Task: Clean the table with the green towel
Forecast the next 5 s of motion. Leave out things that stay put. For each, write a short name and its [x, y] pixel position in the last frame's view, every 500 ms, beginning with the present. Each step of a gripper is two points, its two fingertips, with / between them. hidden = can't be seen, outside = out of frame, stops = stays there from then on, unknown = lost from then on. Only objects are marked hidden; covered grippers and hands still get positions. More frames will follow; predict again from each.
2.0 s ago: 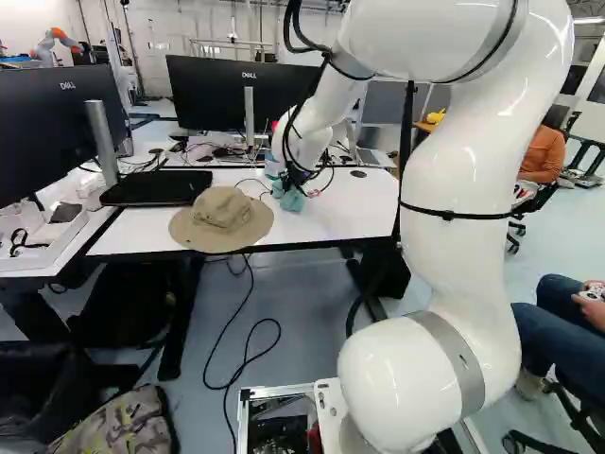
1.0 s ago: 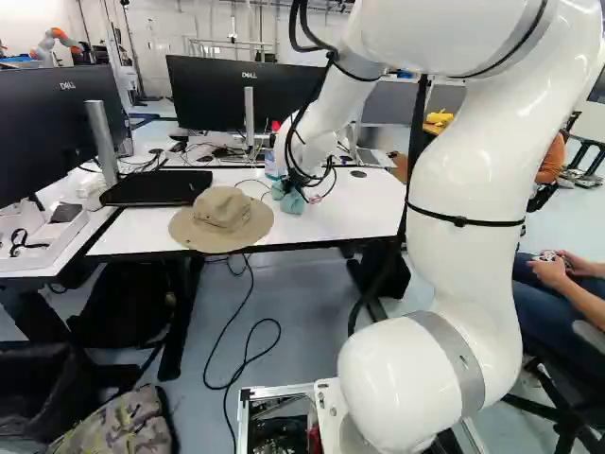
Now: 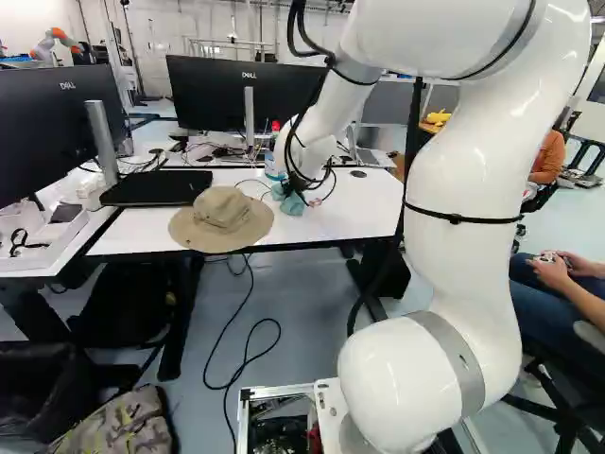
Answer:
green towel: [288, 200] [288, 200] [284, 200] [284, 203] [288, 208] [301, 208] [304, 203] [299, 203] [292, 205] [291, 207] [299, 206]
robot's right gripper: [287, 198]/[292, 197] [287, 198]/[292, 197] [284, 197]/[289, 196] [278, 201]/[283, 200] [286, 206]/[292, 205] [300, 206]/[305, 205] [304, 200]/[309, 199] [295, 196]/[300, 195] [284, 199]/[290, 198] [288, 205]/[294, 204] [301, 204]/[306, 203]

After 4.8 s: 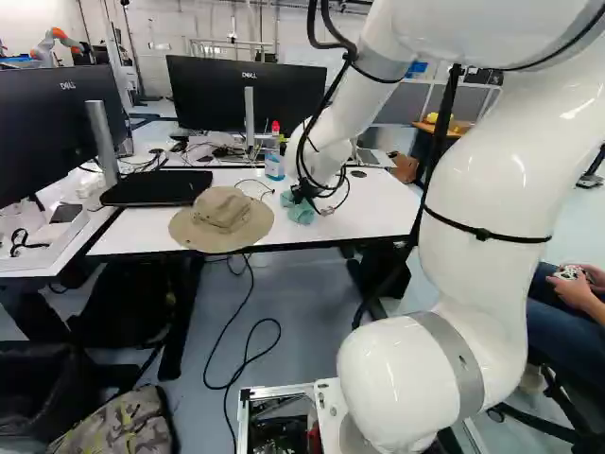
green towel: [298, 207] [300, 203] [302, 200] [303, 198] [307, 198] [319, 192] [334, 189] [348, 190] [361, 190] [375, 190] [388, 190]
robot's right gripper: [296, 205]/[302, 204] [299, 200]/[305, 199] [299, 195]/[305, 194] [302, 195]/[307, 195] [304, 196]/[309, 195] [317, 188]/[323, 188] [332, 186]/[338, 186] [346, 186]/[352, 186] [359, 186]/[365, 186] [373, 187]/[379, 187] [386, 187]/[393, 188]

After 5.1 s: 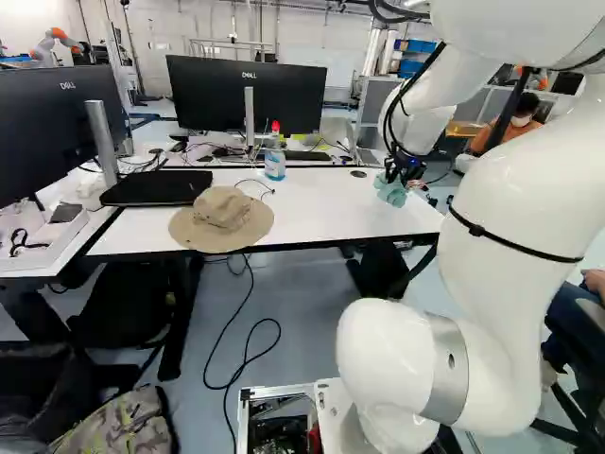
green towel: [390, 190] [405, 190] [416, 192] [416, 196] [415, 203] [415, 205] [415, 205] [415, 205] [415, 205] [415, 205] hidden
robot's right gripper: [389, 187]/[395, 188] [402, 187]/[408, 188] [414, 188]/[421, 189] [409, 186]/[427, 189] [399, 182]/[439, 188] [396, 183]/[435, 188] [385, 183]/[423, 188] [368, 184]/[406, 189] [346, 189]/[384, 192] [328, 195]/[367, 197] [317, 202]/[357, 202]

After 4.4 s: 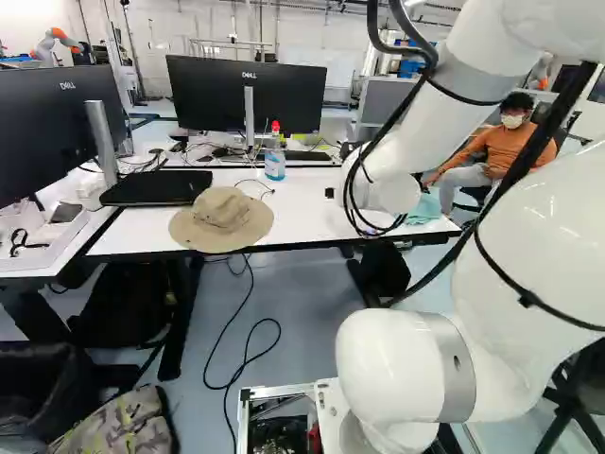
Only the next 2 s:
robot's right gripper: [331, 194]/[370, 196] [319, 201]/[359, 201] [313, 206]/[353, 205] stops

